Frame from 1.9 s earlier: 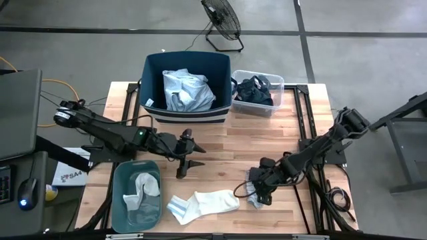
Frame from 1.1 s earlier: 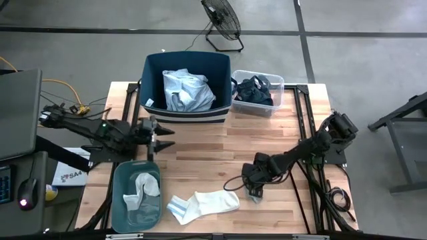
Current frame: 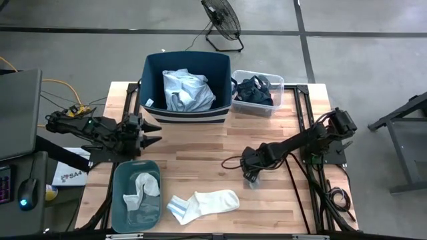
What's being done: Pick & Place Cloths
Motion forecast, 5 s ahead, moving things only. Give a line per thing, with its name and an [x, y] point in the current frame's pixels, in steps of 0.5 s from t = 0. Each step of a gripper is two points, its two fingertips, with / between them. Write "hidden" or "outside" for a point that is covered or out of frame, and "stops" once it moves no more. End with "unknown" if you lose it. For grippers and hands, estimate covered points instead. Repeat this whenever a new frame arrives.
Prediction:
small grey sock: [252, 173] [242, 171] [217, 171] [203, 149] [205, 126] [205, 123] [207, 131] [211, 138] [211, 139] [205, 140] [181, 152]
robot's left gripper: [162, 129]/[162, 138] [162, 129]/[162, 138] [162, 132]/[161, 141] [173, 135]/[172, 145] [185, 133]/[185, 147] [201, 124]/[205, 139] [209, 124]/[216, 139] [213, 136]/[215, 144] [214, 140]/[214, 140] [210, 140]/[210, 140] [182, 152]/[182, 152]
robot's right gripper: [251, 169]/[255, 162] [245, 172]/[245, 172] [215, 170]/[215, 170] [206, 146]/[206, 146] [209, 123]/[209, 123] [211, 120]/[211, 120] [208, 135]/[208, 135] [212, 140]/[212, 140] [212, 140]/[212, 139] [217, 148]/[214, 139] [218, 152]/[216, 143]

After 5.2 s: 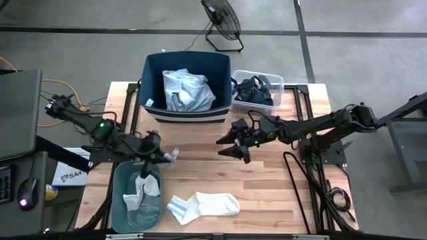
small grey sock: [169, 159] [152, 177] [145, 188] [145, 199] [145, 202] stops
white sock with blue stripes: [203, 207] [203, 207] [203, 207] [203, 207] [203, 207] [203, 207] [203, 207] [203, 207] [203, 207] [208, 206] [218, 204]
robot's left gripper: [171, 160]/[171, 160] [148, 181]/[148, 181] [140, 189]/[140, 189] [145, 198]/[145, 198] [145, 197]/[146, 203] [135, 202]/[139, 213] [152, 187]/[152, 198] [156, 182]/[153, 195] stops
robot's right gripper: [218, 153]/[216, 144] [219, 154]/[217, 145] [219, 154]/[219, 145] [219, 155]/[219, 146] [220, 156]/[220, 147] [222, 160]/[221, 151] [227, 181]/[226, 173] [227, 187]/[229, 183] [206, 197]/[211, 192] [212, 208]/[222, 208] [237, 204]/[249, 202]

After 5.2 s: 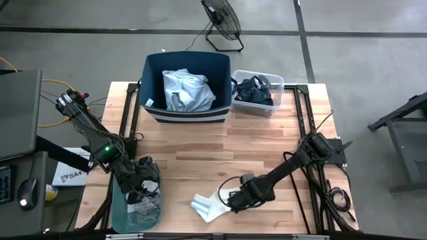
white sock with blue stripes: [222, 203] [223, 201] [224, 193] [225, 177] [225, 155] [218, 138] [216, 138] [218, 149] [219, 152] [218, 149] [217, 146]
robot's left gripper: [156, 183]/[153, 196] [156, 183]/[154, 196] [157, 182]/[154, 195] [168, 177]/[166, 191] [192, 150]/[193, 162] [205, 131]/[208, 142] [212, 127]/[216, 137] [220, 138]/[219, 149] [221, 148]/[217, 160] [220, 139]/[219, 153] [231, 139]/[232, 152]
robot's right gripper: [244, 199]/[256, 197] [246, 194]/[256, 193] [246, 197]/[246, 197] [237, 181]/[237, 181] [233, 151]/[233, 151] [220, 127]/[220, 126] [218, 137]/[218, 137] stops

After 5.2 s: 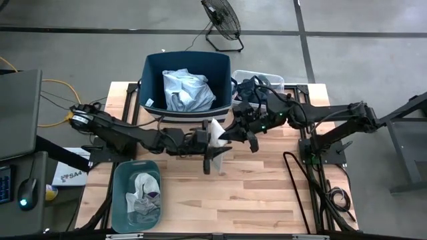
white sock with blue stripes: [217, 145] [214, 143] [198, 143] [168, 153] [148, 168] [142, 177] [143, 183] [141, 187] stops
robot's left gripper: [232, 143]/[232, 149] [232, 146]/[232, 146] [211, 144]/[211, 144] [174, 157]/[174, 157] [142, 180]/[142, 180] [133, 180]/[133, 180] [142, 190]/[142, 190] [134, 195]/[134, 195] [130, 199]/[128, 203] [131, 193]/[128, 204] [133, 186]/[130, 197]
robot's right gripper: [219, 136]/[219, 136] [221, 140]/[220, 137] [231, 136]/[225, 128] [232, 134]/[228, 125] [230, 138]/[227, 128] [230, 138]/[228, 128] [230, 144]/[229, 133] [231, 147]/[230, 137] [230, 145]/[231, 134] stops

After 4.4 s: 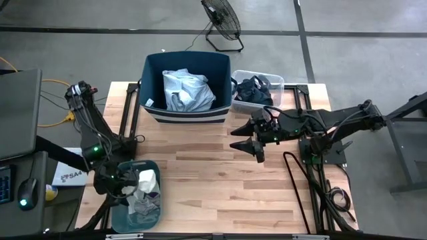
robot's left gripper: [132, 196]/[128, 206] [131, 187]/[129, 198] [145, 178]/[144, 190] [154, 152]/[154, 166] [150, 131]/[152, 142] [149, 126]/[152, 135] [158, 145]/[159, 155] [182, 130]/[182, 140] [164, 121]/[164, 129] [167, 127]/[167, 134] [167, 126]/[168, 133]
robot's right gripper: [231, 145]/[231, 135] [231, 145]/[231, 135] [231, 142]/[232, 131] [233, 147]/[235, 137] [241, 151]/[240, 141] [253, 135]/[249, 128] [255, 129]/[251, 122] [256, 130]/[251, 123] [260, 133]/[254, 125] [260, 131]/[254, 124] [259, 130]/[254, 122]

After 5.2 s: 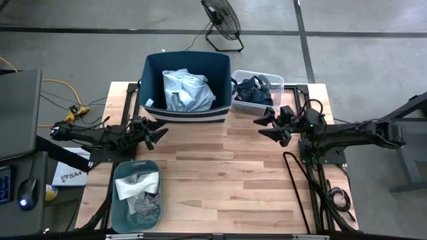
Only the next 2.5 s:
robot's left gripper: [166, 124]/[168, 131] [166, 124]/[168, 131] [166, 124]/[168, 131] [166, 124]/[169, 133] [167, 126]/[169, 136] [169, 136]/[169, 147]
robot's right gripper: [258, 130]/[253, 121] [267, 134]/[262, 126] [268, 142]/[264, 133] [270, 145]/[267, 135] [269, 141]/[267, 132] [268, 139]/[267, 130]

